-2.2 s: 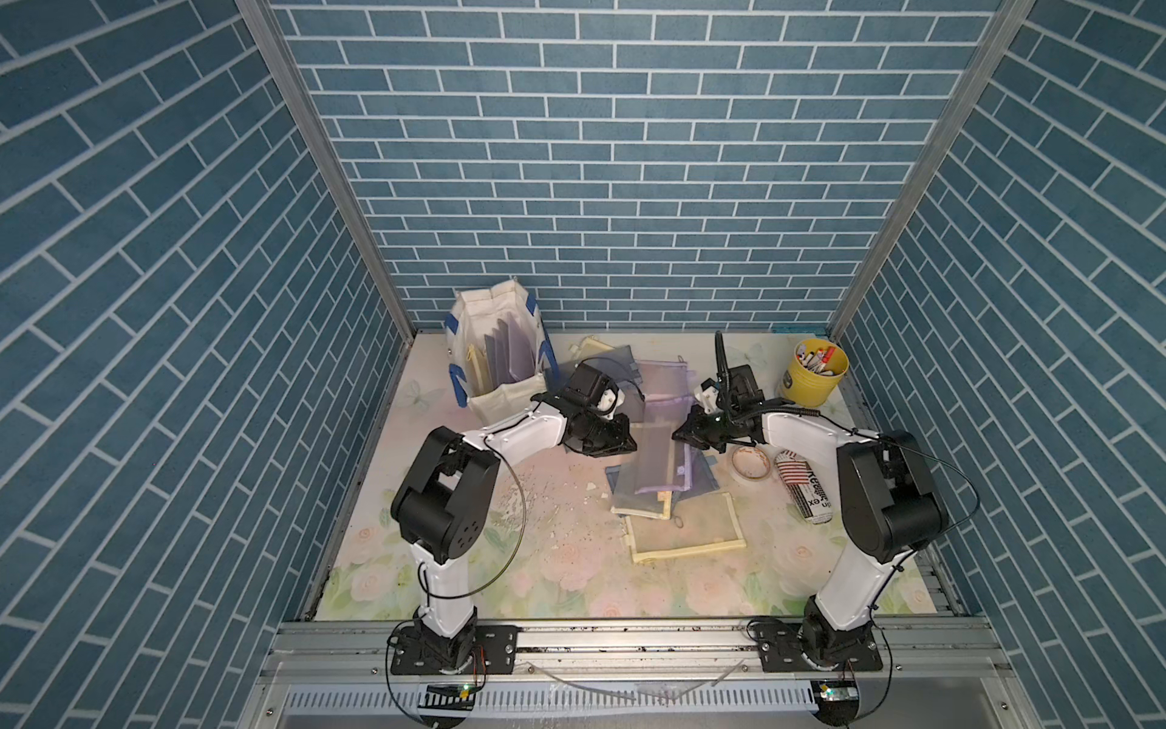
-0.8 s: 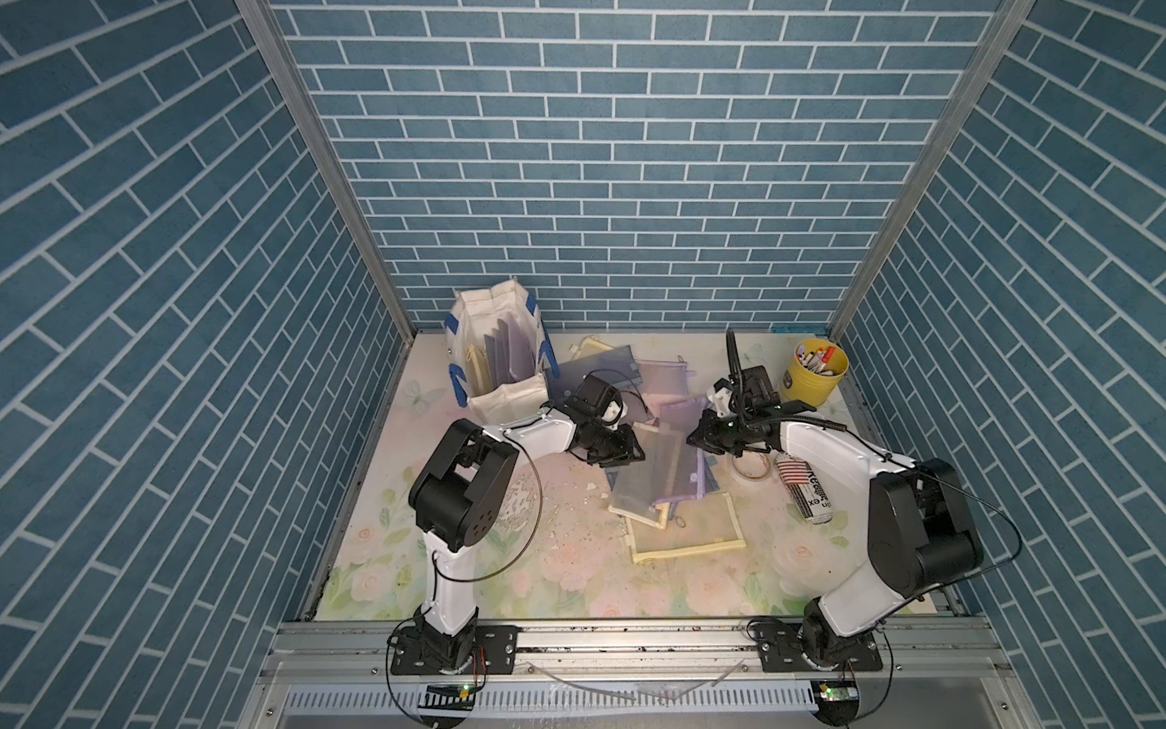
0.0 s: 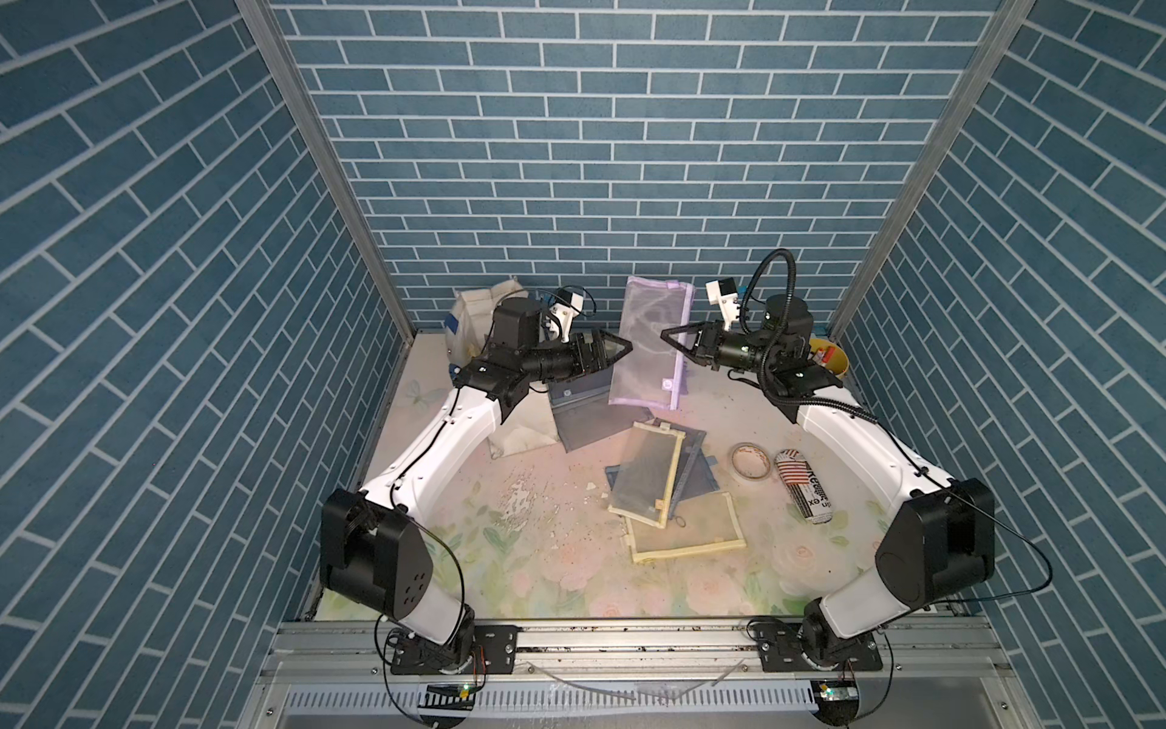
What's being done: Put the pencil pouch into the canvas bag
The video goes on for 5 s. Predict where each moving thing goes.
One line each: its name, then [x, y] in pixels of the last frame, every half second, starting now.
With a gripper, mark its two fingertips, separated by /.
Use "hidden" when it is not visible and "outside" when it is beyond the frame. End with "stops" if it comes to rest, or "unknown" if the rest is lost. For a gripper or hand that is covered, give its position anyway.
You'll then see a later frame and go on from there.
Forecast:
purple mesh pouch: [650, 343] [638, 343] [567, 312] [505, 308] [506, 343] [510, 352] [512, 357] hidden [510, 357] stops
yellow-edged mesh pouch: [647, 476] [647, 476] [647, 476] [647, 476] [647, 476] [647, 476] [647, 476] [647, 476] [647, 476] [647, 476] [645, 439]
robot's left gripper: [604, 358]/[631, 346] [631, 346]/[638, 342] [606, 333]/[607, 333] [498, 281]/[498, 281] [500, 306]/[501, 306] [525, 350]/[525, 350] [507, 360]/[532, 355] [577, 370]/[610, 374] [614, 446]/[647, 442] [623, 466]/[652, 460] [634, 460]/[660, 452]
robot's right gripper: [663, 334]/[663, 335] [647, 337]/[648, 337] [645, 326]/[654, 337] [652, 333]/[676, 351] [669, 344]/[696, 364] [677, 347]/[704, 368] [677, 359]/[704, 379] [678, 394]/[704, 415] [669, 423]/[690, 440] [658, 440]/[676, 453] [660, 441]/[662, 443]

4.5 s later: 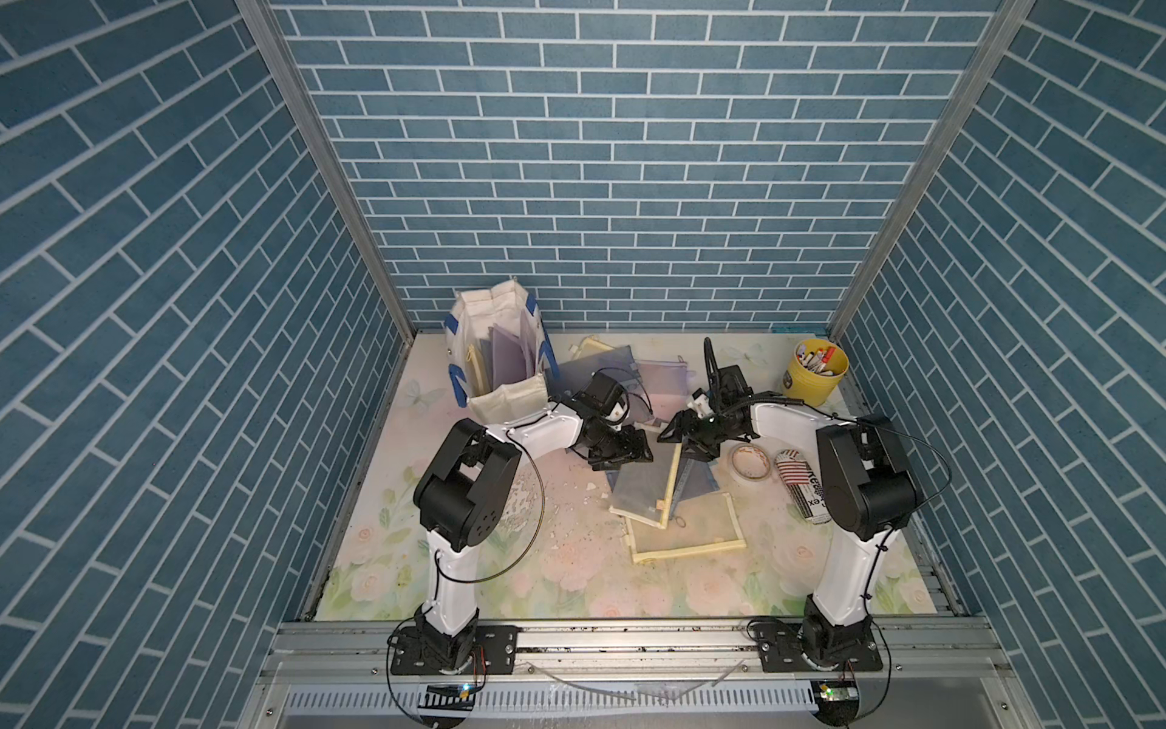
yellow-edged mesh pouch: [647, 476] [645, 439] [643, 402] [641, 364] [600, 334] [519, 313] [492, 336] [499, 357] [507, 357] stops
robot's left gripper: [623, 466]/[652, 460] [634, 460]/[660, 452] [616, 412]/[643, 408] [613, 376]/[637, 376] [612, 355]/[612, 355] [498, 297]/[498, 297] [501, 343]/[501, 343] [520, 360]/[521, 360] [490, 354]/[521, 348] [594, 391]/[627, 393] [617, 446]/[652, 444]
robot's right gripper: [658, 440]/[676, 453] [660, 441]/[662, 443] [661, 389]/[661, 389] [657, 338]/[657, 338] [655, 332]/[660, 340] [664, 348]/[685, 360] [666, 354]/[687, 366] [666, 358]/[688, 370] [674, 386]/[696, 400] [682, 435]/[703, 452] [677, 449]/[695, 464]

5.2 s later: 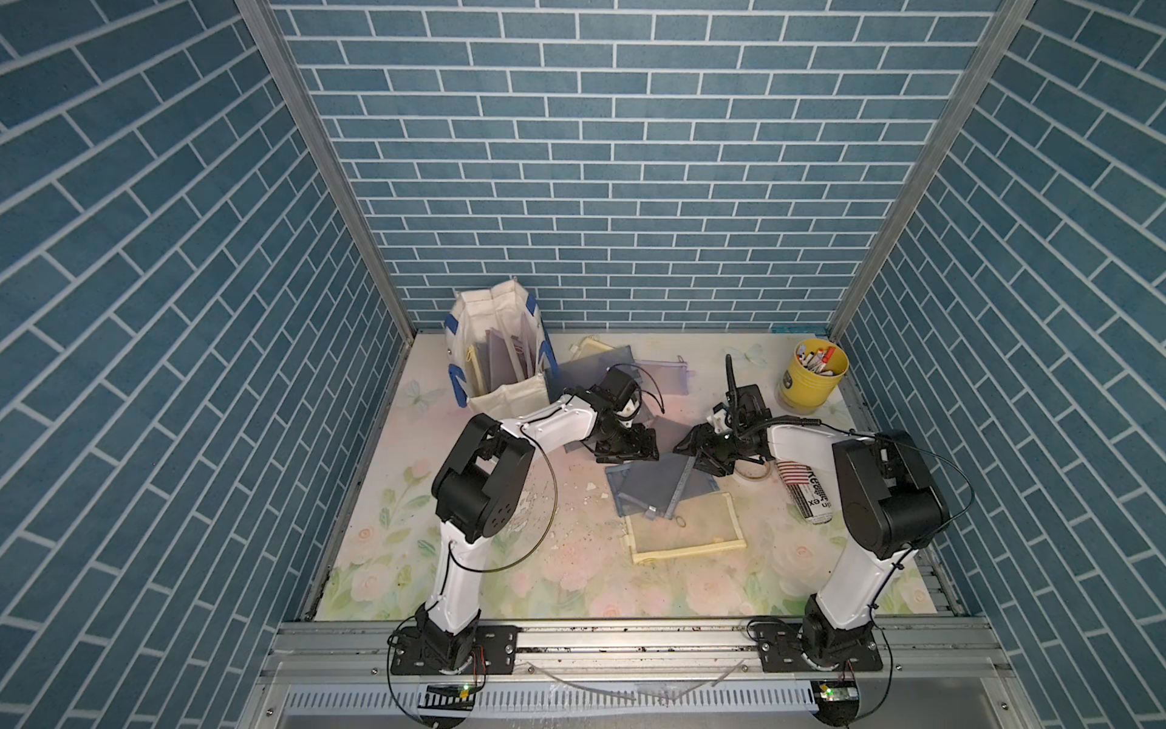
grey mesh pouch: [661, 468] [658, 435] [654, 401] [643, 366] [584, 322] [507, 301] [509, 335] [510, 359] stops
robot's left gripper: [625, 461]/[658, 458] [650, 462]/[675, 460] [625, 394]/[649, 389] [622, 359]/[642, 355] [603, 333]/[603, 332] [496, 288]/[496, 288] [506, 323]/[506, 323] [514, 359]/[514, 359] [491, 349]/[519, 342] [569, 349]/[607, 350] [624, 428]/[663, 431]
robot's right gripper: [675, 450]/[691, 465] [677, 451]/[677, 452] [667, 389]/[667, 390] [656, 328]/[656, 328] [649, 343]/[655, 358] [655, 357]/[669, 372] [658, 361]/[675, 375] [659, 363]/[676, 377] [666, 381]/[685, 395] [689, 444]/[710, 464] [690, 462]/[711, 484]

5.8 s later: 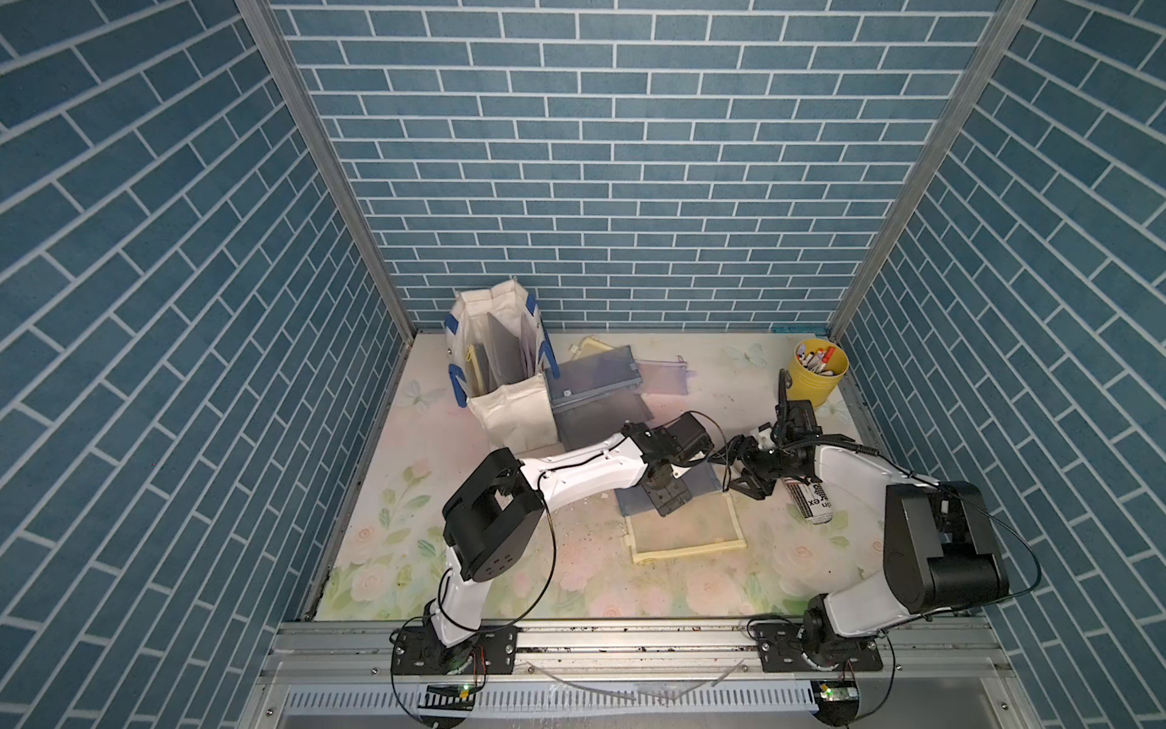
blue mesh pouch: [663, 479] [662, 475] [659, 468] [656, 436] [642, 379] [573, 353] [504, 331] [503, 346] stops
robot's left gripper: [649, 465]/[672, 501] [655, 475]/[668, 506] [662, 487]/[662, 487] [658, 472]/[658, 472] [639, 405]/[639, 405] [575, 308]/[575, 308] [503, 303]/[503, 303] [517, 328]/[517, 328] [512, 343]/[512, 343] [494, 322]/[514, 315] [567, 344]/[595, 345]
robot's right gripper: [710, 460]/[728, 484] [714, 456]/[730, 481] [720, 454]/[735, 480] [722, 451]/[737, 476] [722, 445]/[737, 469] [721, 415]/[736, 438] [691, 395]/[710, 411] [692, 395]/[712, 412] [691, 397]/[711, 414] [691, 398]/[711, 414] [698, 440]/[719, 458]

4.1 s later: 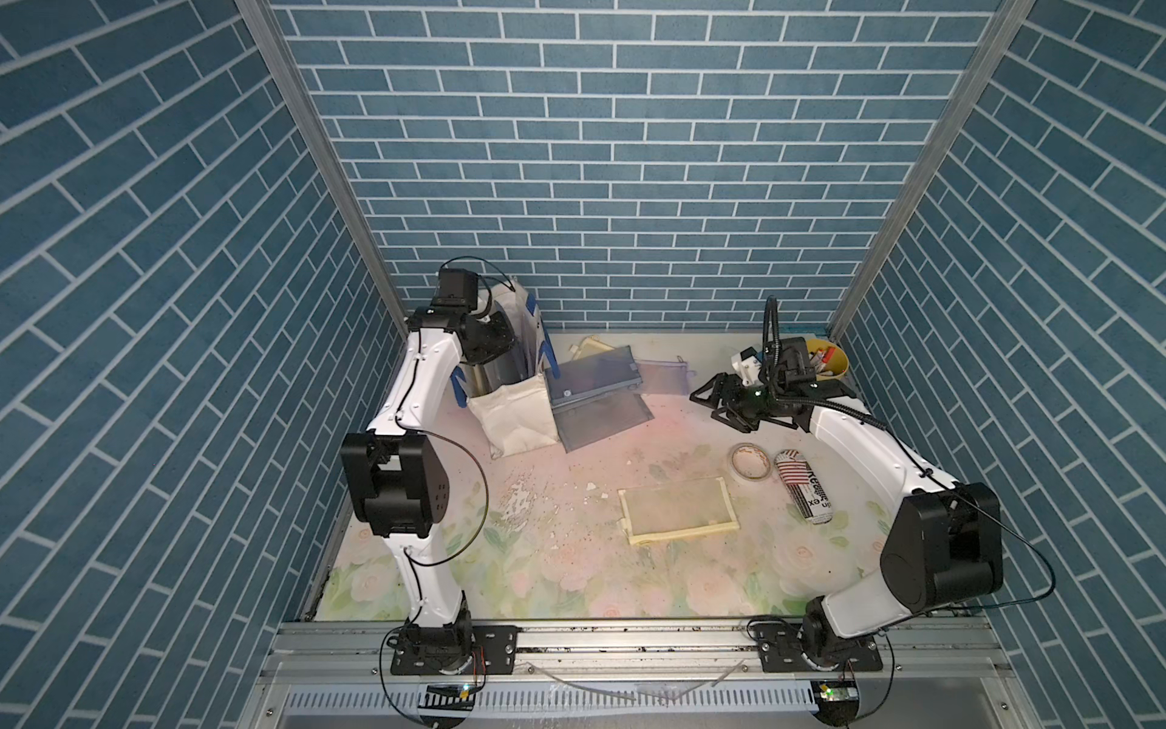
yellow-edged mesh pouch: [678, 510] [678, 510] [678, 510] [678, 510] [676, 508] [675, 503] [670, 488] [629, 413] [519, 315] [496, 326] [502, 344]
robot's left gripper: [508, 346]/[513, 342] [500, 322]/[519, 316] [594, 365]/[626, 371] [638, 457]/[671, 467] [638, 477]/[670, 487] [645, 497]/[669, 499] [669, 487]/[671, 487] [636, 404]/[636, 404] [504, 296]/[504, 296] [494, 316]/[494, 316] [505, 339]/[505, 339]
robot's right gripper: [691, 397]/[711, 414] [691, 398]/[711, 415] [702, 462]/[723, 481] [709, 516]/[731, 539] [702, 510]/[723, 532] [691, 481]/[709, 502] [686, 465]/[700, 483] [692, 415]/[713, 431] [676, 382]/[700, 393] [671, 374]/[696, 385] [660, 368]/[685, 379]

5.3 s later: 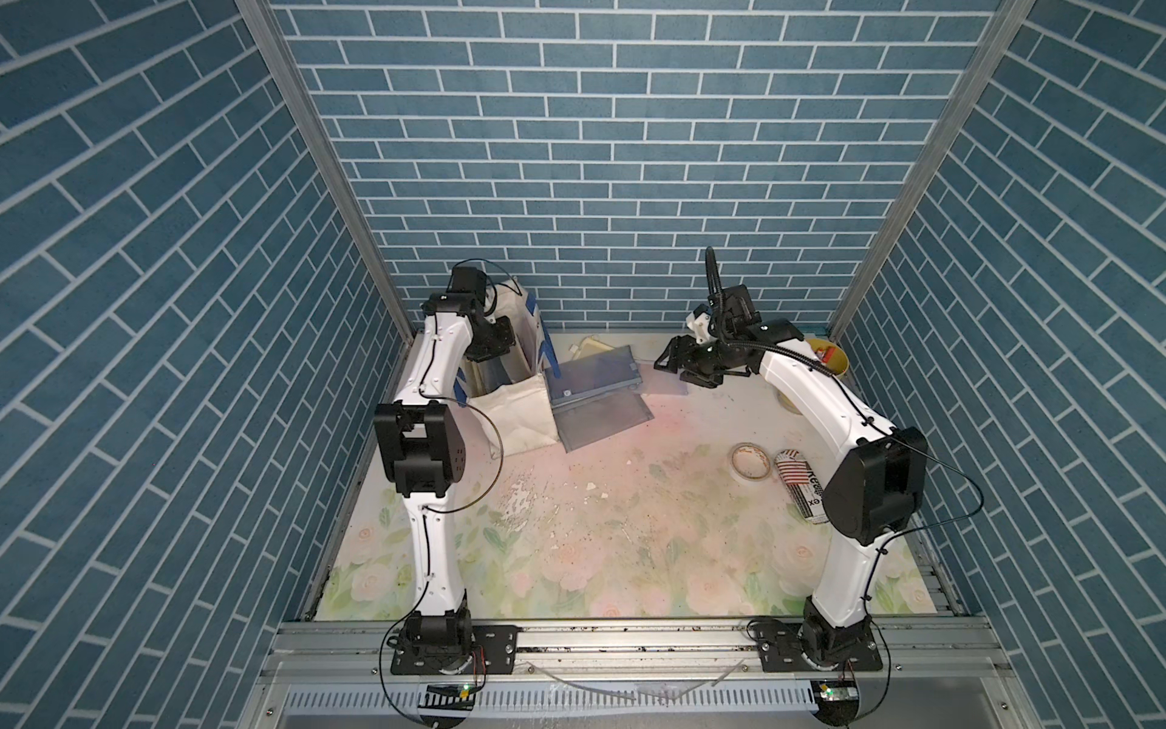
blue mesh pouch: [594, 375] [594, 375] [594, 376] [602, 387] [625, 422] [632, 437] [632, 437] [632, 437] [633, 445] [639, 459] [639, 457]
grey mesh pouch: [601, 417] [601, 417] [601, 418] [607, 428] [628, 467] [632, 483] stops
yellow-edged mesh pouch: [598, 364] [598, 364] [598, 365] [608, 375] [634, 405] [643, 419] stops
purple mesh pouch: [656, 377] [656, 377] [657, 378] [667, 393] [694, 435] [701, 452] stops
robot's left gripper: [506, 351]/[509, 350] [469, 348]/[506, 335] [487, 367]/[525, 354] [506, 363]/[547, 356] [555, 380]/[595, 381] [581, 444]/[617, 441] [598, 407]/[632, 404] [601, 399]/[633, 395] [598, 433]/[629, 429] [604, 456]/[632, 453] [609, 444]/[635, 441]
robot's right gripper: [655, 366]/[679, 377] [637, 352]/[660, 360] [608, 362]/[625, 373] [618, 383]/[636, 394] [647, 431]/[667, 444] [646, 389]/[667, 401] [665, 432]/[688, 445] [657, 436]/[678, 449] [660, 434]/[679, 448] [657, 425]/[677, 439] [669, 436]/[690, 450]

